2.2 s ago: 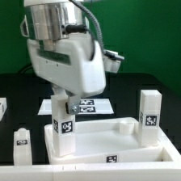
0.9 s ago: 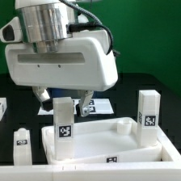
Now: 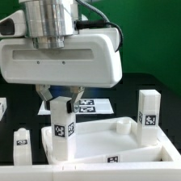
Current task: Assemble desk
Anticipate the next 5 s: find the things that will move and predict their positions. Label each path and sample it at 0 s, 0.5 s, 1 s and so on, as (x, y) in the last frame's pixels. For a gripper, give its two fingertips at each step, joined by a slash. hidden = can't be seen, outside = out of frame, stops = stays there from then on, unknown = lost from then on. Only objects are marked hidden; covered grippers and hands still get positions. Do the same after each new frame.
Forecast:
white desk top: (102, 143) (101, 143) (107, 147) (107, 148) (107, 148) (107, 148) (107, 148) (107, 148) (107, 148) (106, 145) (104, 138)
white desk leg: (63, 129) (65, 129) (59, 129) (60, 130) (60, 130) (60, 130) (60, 130) (60, 130) (60, 129) (58, 126) (56, 118)
white desk leg: (149, 118) (148, 118) (154, 128) (154, 128) (154, 128) (154, 128) (154, 128) (154, 128) (154, 128) (153, 124) (150, 114)
gripper: (53, 110)/(69, 111) (59, 109)/(62, 113) (59, 108)/(54, 114) (62, 107)/(53, 114) (79, 87)/(67, 97) (85, 88)/(78, 100) (102, 87)/(103, 98) (100, 101)/(101, 112) (99, 127)/(101, 139) (102, 130)/(103, 139) (103, 133)/(103, 134)

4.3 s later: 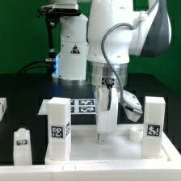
white desk top: (107, 148) (105, 141) (102, 133) (113, 127) (121, 122) (120, 115) (109, 105) (91, 110) (90, 119) (87, 123) (98, 134)
white desk leg: (59, 129) (57, 121) (54, 114) (98, 116) (136, 114) (156, 102) (157, 85) (141, 89) (131, 95) (127, 98) (137, 104)
white desk leg: (154, 128) (151, 118) (149, 109) (157, 91) (158, 78) (140, 70) (114, 59) hidden (53, 78) (53, 78) (63, 91)
gripper: (102, 129)/(103, 141) (103, 133)/(103, 136) (103, 120)/(103, 121) (105, 115)/(106, 116) (94, 107)/(97, 107) (83, 103)/(85, 103) (75, 103)/(77, 103) (75, 116)/(76, 115) (84, 129)/(84, 127) (84, 136)/(84, 135) (104, 152)/(104, 150)

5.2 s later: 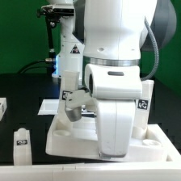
white desk top: (104, 139) (105, 143) (106, 146) (106, 148) stops
white desk leg: (143, 106) (142, 107) (141, 109) stops
white desk leg: (68, 98) (66, 103) (65, 108) (64, 110) stops
white desk leg: (23, 148) (23, 148) (23, 148) (23, 148) (23, 148) (23, 148) (23, 148) (23, 148) (22, 148) (16, 139) (5, 111)
gripper: (105, 157)/(105, 155) (108, 162)/(108, 160) (107, 162)/(106, 160) (98, 144)/(102, 128) (64, 140)/(87, 125) (25, 130)/(62, 120) outside/(30, 136) outside/(36, 149) (3, 162)/(37, 155) (3, 144)/(20, 140) outside/(11, 113)

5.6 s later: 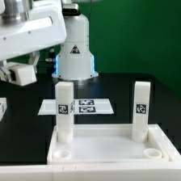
white desk leg: (18, 74) (24, 73) (31, 73) (37, 74) (37, 86) (35, 103) (33, 109) (33, 112) (33, 113) stops
gripper: (13, 81)/(27, 76) (11, 88)/(26, 86) (19, 87)/(33, 87) (27, 76)/(38, 76) (26, 93)/(36, 94) (26, 102)/(36, 103) (23, 115)/(31, 117) (21, 113)/(39, 117) (16, 100)/(35, 103) (12, 109)/(31, 113) (15, 112)/(33, 117)

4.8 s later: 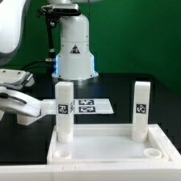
white desk leg: (33, 113) (33, 113) (30, 106) (22, 92) (21, 85) (33, 78) (59, 81) (109, 86) (123, 89) (153, 106) (155, 114)
gripper: (12, 109)/(31, 113) (18, 113)/(36, 119) (22, 114)/(30, 116) (7, 97)/(16, 98) outside/(4, 73) outside/(12, 66) (56, 61)/(73, 60) (99, 65)/(117, 64) (114, 67)/(132, 66) (146, 85)/(163, 84) (150, 93)/(167, 93)

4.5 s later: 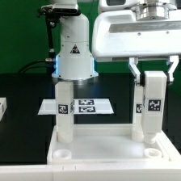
white desk leg: (153, 106) (155, 114) (157, 121) (158, 124) (157, 125) (156, 126) (156, 126) (156, 126) (157, 125) (156, 125) (151, 126)
gripper: (146, 85)/(163, 84) (150, 93)/(167, 93) (150, 101)/(168, 100) (151, 104)/(169, 104) (138, 100)/(177, 101) (131, 101)/(172, 104) (139, 103)/(179, 106) (149, 104)/(167, 106) (147, 101)/(158, 105) (158, 100)/(162, 103) (150, 101)/(176, 107)

